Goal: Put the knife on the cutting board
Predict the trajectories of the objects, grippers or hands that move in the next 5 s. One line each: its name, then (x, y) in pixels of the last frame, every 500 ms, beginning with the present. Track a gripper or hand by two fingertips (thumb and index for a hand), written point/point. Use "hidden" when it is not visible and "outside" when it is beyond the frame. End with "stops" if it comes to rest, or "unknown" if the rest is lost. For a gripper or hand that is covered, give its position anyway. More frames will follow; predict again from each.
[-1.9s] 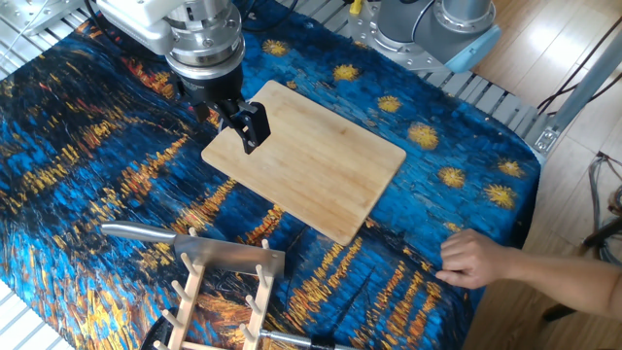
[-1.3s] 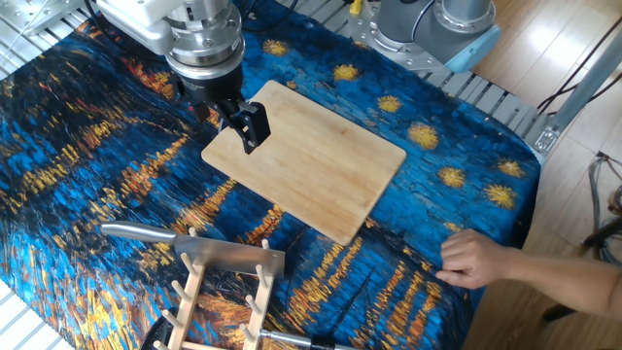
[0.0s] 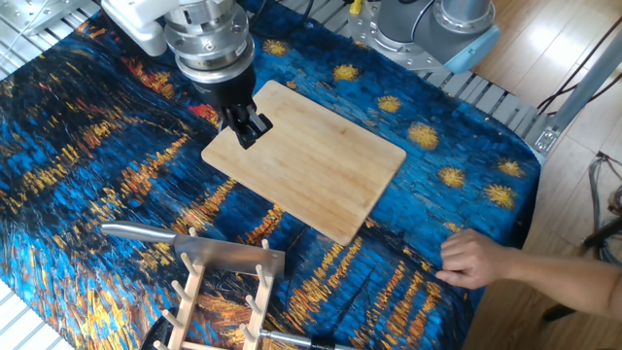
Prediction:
gripper: (249, 141)/(249, 141) (248, 143)/(247, 142) (245, 150)/(236, 141) (249, 148)/(219, 127) (256, 142)/(216, 118) (244, 138)/(237, 133) (259, 138)/(217, 112) (243, 132)/(242, 131) (241, 144)/(229, 135) (243, 155)/(215, 135) (243, 173)/(216, 152)

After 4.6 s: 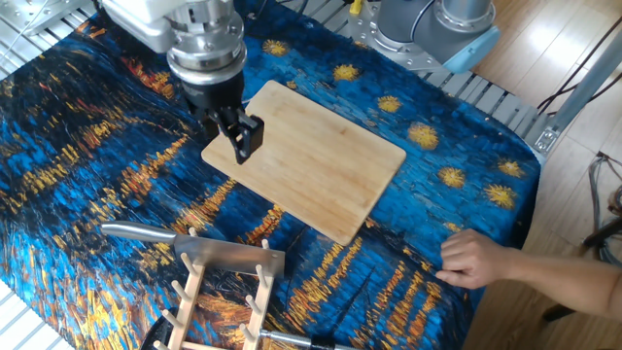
gripper: (243, 157)/(215, 136) (243, 173)/(216, 153) (242, 179)/(216, 159) (247, 180)/(218, 161) (249, 179)/(216, 159) (246, 178)/(214, 155) (246, 196)/(218, 169) (248, 210)/(223, 184) (245, 208)/(220, 182) (242, 217)/(218, 190) (245, 227)/(218, 201)

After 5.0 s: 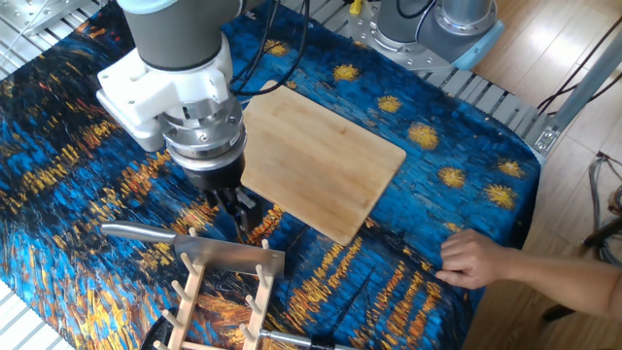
gripper: (244, 229)/(218, 204) (243, 249)/(211, 223) (231, 268)/(201, 242) (226, 260)/(200, 233) (226, 255)/(202, 229) (230, 255)/(206, 229) (231, 256)/(208, 230) (227, 256)/(210, 235) (206, 257)/(197, 240) (192, 258)/(187, 241) (195, 255)/(192, 244)

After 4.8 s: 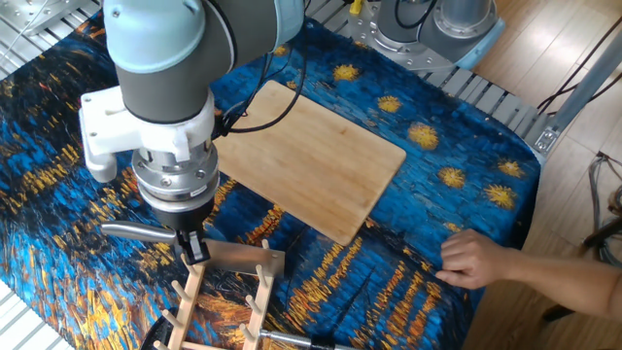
wooden peg rack: (220, 307) (220, 307) (220, 307) (220, 307) (220, 307) (220, 307) (220, 307) (223, 307) (227, 306) (238, 301) (242, 302)
black metal screw clamp: (292, 344) (292, 344) (292, 344) (292, 344) (292, 344) (292, 344) (292, 344) (298, 343) (306, 341) (334, 323) (339, 322)
human hand: (436, 275)/(445, 266) (436, 275)/(445, 266) (436, 275)/(445, 266) (436, 275)/(445, 266) (436, 275)/(445, 266) (436, 275)/(445, 266) (436, 275)/(445, 266) (436, 275)/(445, 266) (436, 275)/(445, 266) (438, 281)/(442, 272) (438, 290)/(439, 278)
gripper: (194, 259)/(189, 243) (199, 249)/(197, 243) (211, 246)/(208, 239) (213, 249)/(207, 228) (211, 251)/(203, 223) (207, 253)/(198, 225) (203, 254)/(197, 233) (209, 251)/(203, 233) (208, 243)/(204, 229) (202, 246)/(199, 234) (205, 250)/(202, 239)

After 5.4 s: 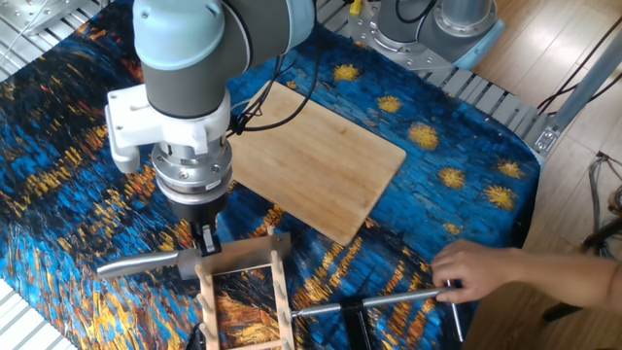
steel cleaver knife: (201, 258) (201, 258) (200, 258) (200, 258) (199, 262) (198, 268) (191, 276) (186, 279) (186, 271) (190, 259) (195, 248)
gripper: (206, 252)/(203, 240) (211, 251)/(206, 232) (216, 253)/(209, 229) (223, 260)/(216, 238) (225, 256)/(223, 248) (223, 254)/(223, 254) (214, 262)/(214, 261) (210, 264)/(210, 263) (211, 254)/(210, 254) (217, 238)/(217, 238) (223, 221)/(223, 220)

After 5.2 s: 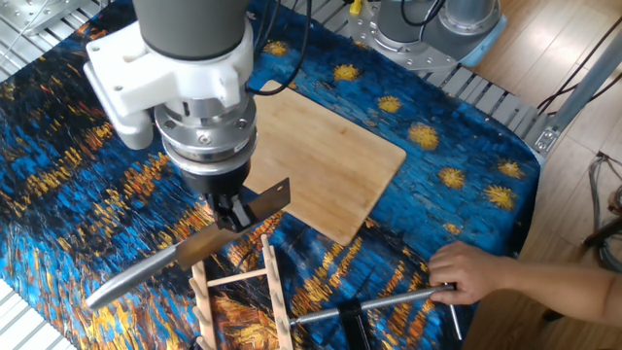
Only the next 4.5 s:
steel cleaver knife: (197, 243) (201, 245) (211, 246) (220, 222) (219, 210) (218, 208) (225, 182) (240, 150) (243, 142) (244, 141)
gripper: (226, 219)/(225, 218) (229, 223)/(229, 222) (240, 217)/(240, 216) (244, 181)/(244, 181) (244, 174)/(243, 173) (242, 185)/(241, 185) (248, 158)/(248, 157) (262, 120)/(261, 120) stops

